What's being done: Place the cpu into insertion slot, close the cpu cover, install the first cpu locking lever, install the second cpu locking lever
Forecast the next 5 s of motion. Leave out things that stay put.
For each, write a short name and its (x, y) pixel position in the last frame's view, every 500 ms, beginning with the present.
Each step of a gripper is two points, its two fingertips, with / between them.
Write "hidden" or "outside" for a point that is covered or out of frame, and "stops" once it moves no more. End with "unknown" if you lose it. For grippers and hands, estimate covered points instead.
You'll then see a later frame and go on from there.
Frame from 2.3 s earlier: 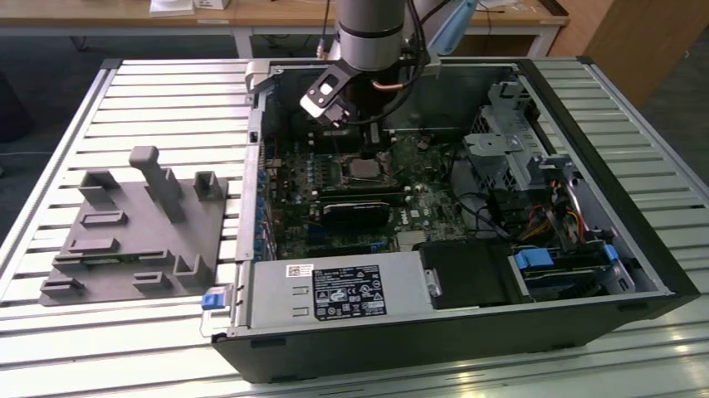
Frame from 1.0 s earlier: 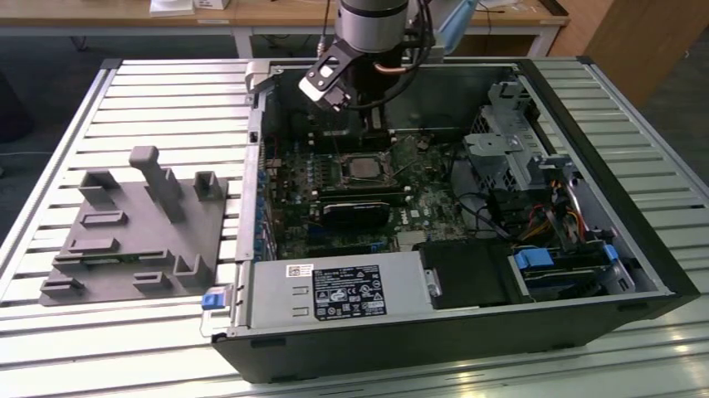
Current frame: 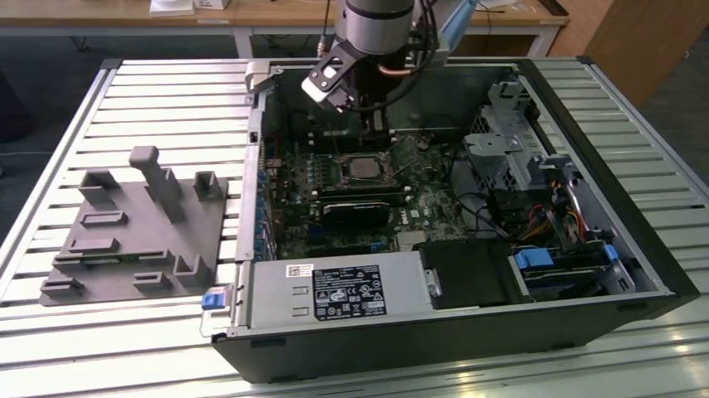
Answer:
gripper: (368, 152)/(368, 151) (372, 152)/(372, 152) (376, 152)/(376, 151) (380, 151)/(380, 150) (388, 150)/(388, 150) (390, 148)/(390, 148) (397, 148)/(397, 148) (404, 147)/(404, 147) (409, 147)/(408, 147) stops

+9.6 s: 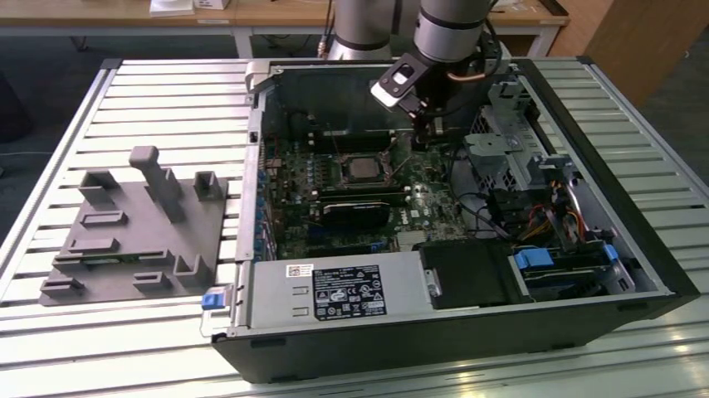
metal cpu socket cover: (399, 153) (395, 151) (392, 150) (391, 150) (390, 149) (389, 149) (387, 149) (387, 149) (373, 160) (364, 166) (364, 167)
gripper: (416, 154)/(416, 154) (410, 154)/(410, 154) (404, 155)/(404, 154) (401, 155)/(401, 155) (400, 155)/(400, 155) (399, 155)/(399, 155) (398, 155)/(398, 155) (396, 155)/(396, 155) stops

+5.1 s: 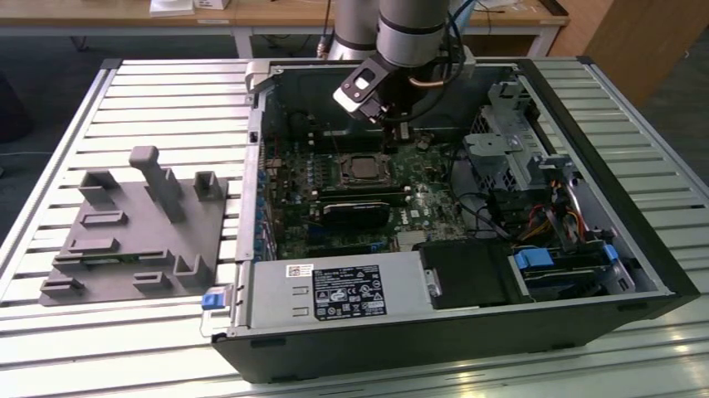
gripper: (389, 158)/(389, 158) (384, 159)/(384, 159) (383, 161)/(383, 160) (381, 162)/(381, 162) (380, 163)/(380, 162) (379, 163)/(378, 163) (376, 164)/(376, 164) (375, 165)/(375, 165) (373, 167)/(373, 167) (365, 169)/(365, 168) (360, 171)/(360, 171)

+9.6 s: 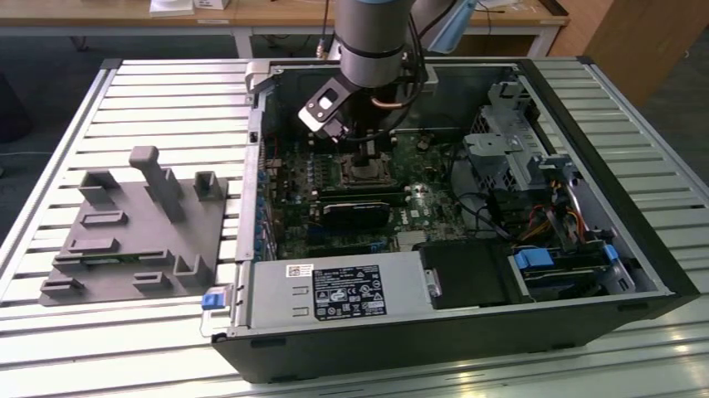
gripper: (361, 170)/(361, 170) (363, 170)/(363, 170) (365, 170)/(365, 170) (365, 170)/(365, 169) (365, 168)/(365, 168) (365, 164)/(365, 164) (366, 160)/(366, 159) (366, 156)/(366, 155) (367, 154)/(366, 153) stops

